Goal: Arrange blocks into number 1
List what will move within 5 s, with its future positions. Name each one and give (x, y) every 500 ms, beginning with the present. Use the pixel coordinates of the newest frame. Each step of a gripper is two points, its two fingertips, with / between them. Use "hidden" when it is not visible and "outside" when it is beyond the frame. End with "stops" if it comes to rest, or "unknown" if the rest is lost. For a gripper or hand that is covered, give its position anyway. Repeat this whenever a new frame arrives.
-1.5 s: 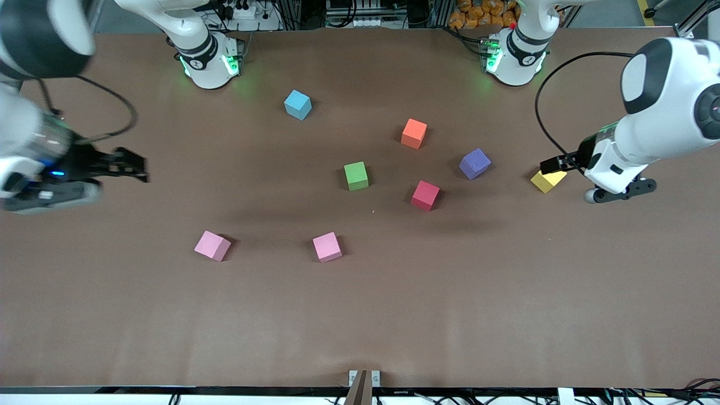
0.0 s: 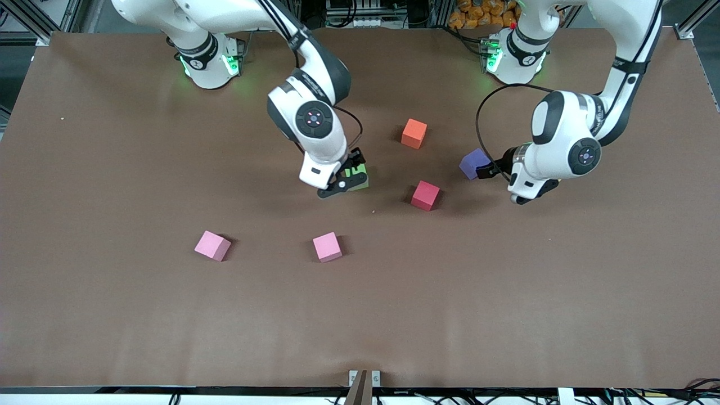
green block: (357, 175) (357, 175) (357, 175) (357, 175) (357, 175) (359, 163) (363, 145) (367, 133) stops
purple block: (475, 163) (475, 163) (475, 163) (475, 163) (475, 163) (474, 164) (472, 167) (475, 172) (476, 175) (456, 172) (440, 169)
robot's left gripper: (479, 171)/(504, 158) (473, 174)/(497, 161) (468, 174)/(492, 161) (467, 175)/(490, 162) (468, 176)/(490, 162) (467, 175)/(490, 162) (467, 172)/(482, 163) (469, 179)/(484, 171) (472, 179)/(489, 171) (445, 176)/(464, 170) (428, 167)/(448, 162)
robot's right gripper: (325, 179)/(354, 168) (340, 176)/(368, 166) (340, 179)/(367, 170) (341, 179)/(369, 171) (346, 178)/(365, 173) (351, 167)/(369, 165) (356, 141)/(374, 142) (361, 131)/(378, 132) (356, 131)/(373, 132) (354, 131)/(371, 132) (349, 129)/(375, 132)

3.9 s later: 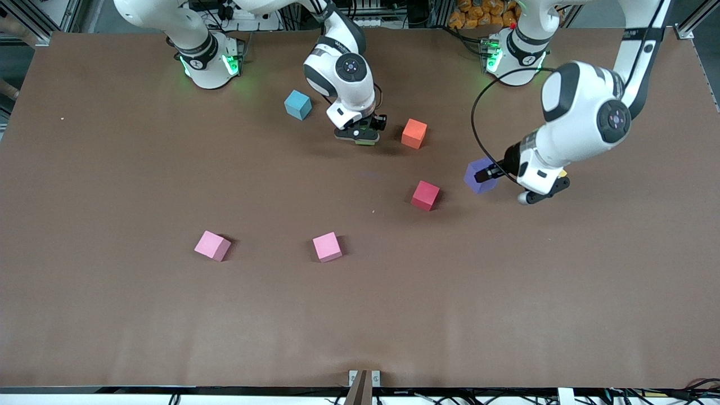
purple block: (480, 175) (460, 173) (442, 170) (436, 168) (424, 165) hidden hidden hidden hidden hidden hidden
robot's left gripper: (477, 180)/(493, 172) (447, 176)/(466, 170) (431, 169)/(451, 164) (428, 167)/(448, 162) (422, 166)/(442, 161) (388, 158)/(407, 154) (364, 147)/(382, 145) (353, 149)/(370, 148) (353, 147)/(370, 145) (345, 146)/(373, 142) (362, 162)/(391, 157)
robot's right gripper: (357, 131)/(374, 132) (354, 131)/(372, 132) (350, 130)/(373, 132) (350, 132)/(377, 134) (329, 152)/(358, 153) (285, 190)/(316, 191) (266, 211)/(299, 208) stops

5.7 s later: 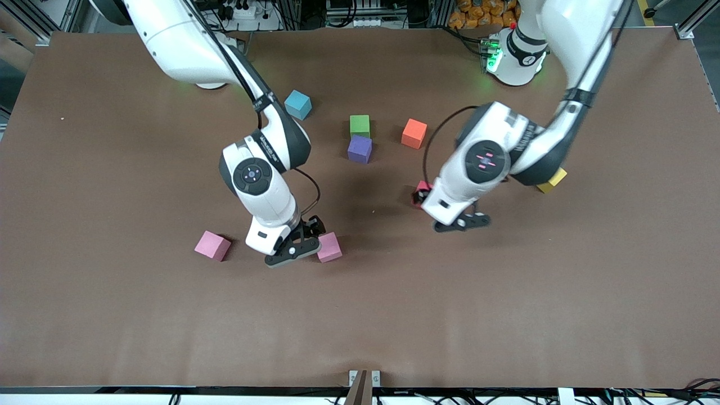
pink block: (327, 246) (327, 246) (327, 246) (327, 246) (328, 245) (333, 229) (343, 202) (349, 183) (349, 177) (348, 171) (351, 166)
robot's left gripper: (424, 202)/(457, 197) (482, 218)/(518, 214) (529, 223)/(563, 215) (521, 209)/(556, 202) (489, 182)/(527, 188) (468, 164)/(503, 176) (475, 153)/(511, 167) (476, 145)/(512, 158) (481, 149)/(518, 161) (464, 149)/(498, 163) (454, 150)/(485, 164)
robot's right gripper: (284, 252)/(315, 240) (301, 252)/(330, 239) (312, 249)/(340, 237) (311, 252)/(340, 241) (318, 253)/(336, 245) (323, 231)/(342, 226) (328, 198)/(347, 197) (341, 185)/(359, 184) (342, 177)/(360, 177) (339, 172)/(357, 173) (343, 169)/(361, 169)

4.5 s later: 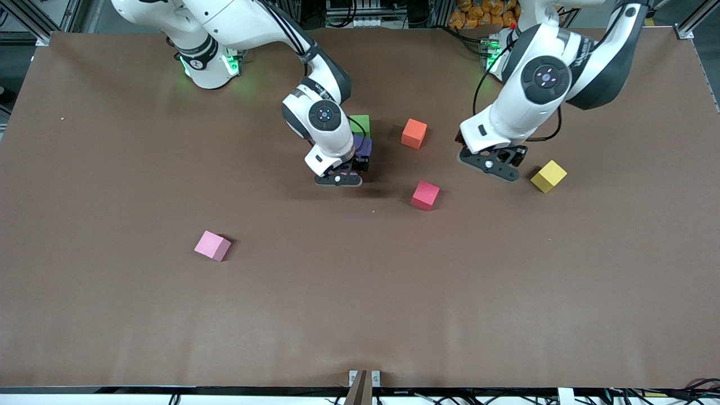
pink block: (348, 171) (351, 166) (353, 162) (355, 158) stops
red block: (425, 196) (425, 196) (425, 196) (425, 196) (425, 196) (425, 196) hidden hidden hidden (413, 198) (398, 198)
robot's left gripper: (465, 149)/(498, 163) (454, 150)/(485, 164) (452, 152)/(483, 166) (434, 171)/(462, 185) (424, 183)/(452, 195) (415, 186)/(442, 197) (409, 187)/(436, 198) (411, 189)/(436, 198) (414, 191)/(431, 196) (405, 198)/(423, 200) (381, 192)/(400, 192)
robot's right gripper: (339, 173)/(357, 173) (343, 169)/(361, 169) (345, 166)/(363, 166) (347, 158)/(364, 158) (341, 158)/(369, 158) (325, 175)/(354, 174) (270, 191)/(302, 187) (213, 198)/(247, 190) (149, 202)/(188, 194) (84, 186)/(128, 179) (79, 185)/(124, 178)

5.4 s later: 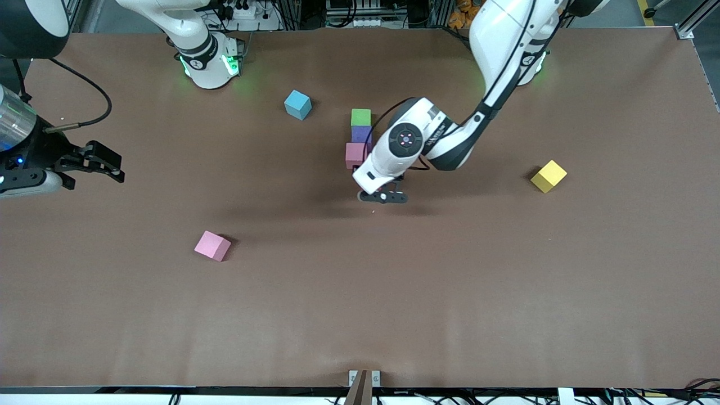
pink block: (213, 245) (213, 245) (213, 245) (213, 245) (213, 245) (213, 245) (213, 245) (213, 245) (213, 245) (214, 245) (253, 237)
robot's left gripper: (362, 180)/(380, 181) (348, 171)/(367, 172) (345, 167)/(363, 168) (347, 166)/(369, 167) (345, 166)/(373, 167) (363, 172)/(393, 182) (431, 191)/(464, 203) (531, 207)/(572, 210) (575, 203)/(619, 201) (618, 185)/(666, 181) (620, 169)/(668, 168)
robot's right gripper: (77, 185)/(122, 179) (78, 186)/(123, 180) (72, 188)/(117, 181) (76, 191)/(120, 183) (108, 206)/(149, 197) (132, 236)/(168, 230) (169, 243)/(201, 248) (188, 248)/(214, 259) (195, 241)/(219, 252) (204, 242)/(220, 249) (240, 239)/(257, 239)

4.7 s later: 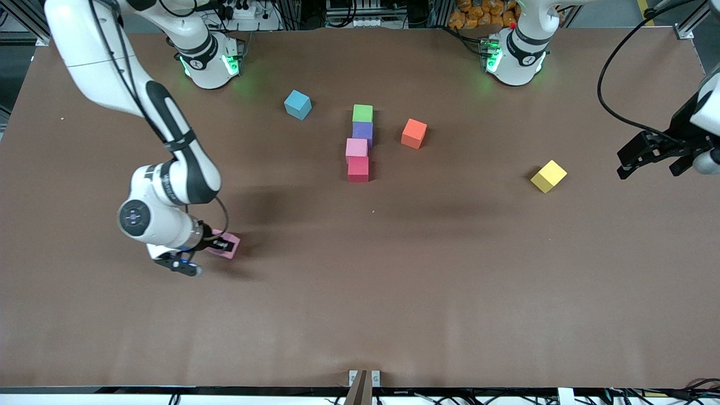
pink block: (223, 244) (270, 233) (325, 208) (349, 200) (356, 197) (359, 193) stops
robot's left gripper: (622, 177)/(670, 173) (616, 156)/(663, 156) (628, 136)/(677, 136) (630, 132)/(681, 132) stops
robot's right gripper: (213, 241)/(229, 247) (263, 232)/(280, 230) (329, 200)/(346, 196) (340, 201)/(357, 197) (346, 197)/(363, 195) (350, 193)/(367, 190) (349, 191)/(366, 190) (350, 189)/(367, 187) (348, 188)/(370, 186) (335, 194)/(366, 193) (239, 229)/(273, 223)

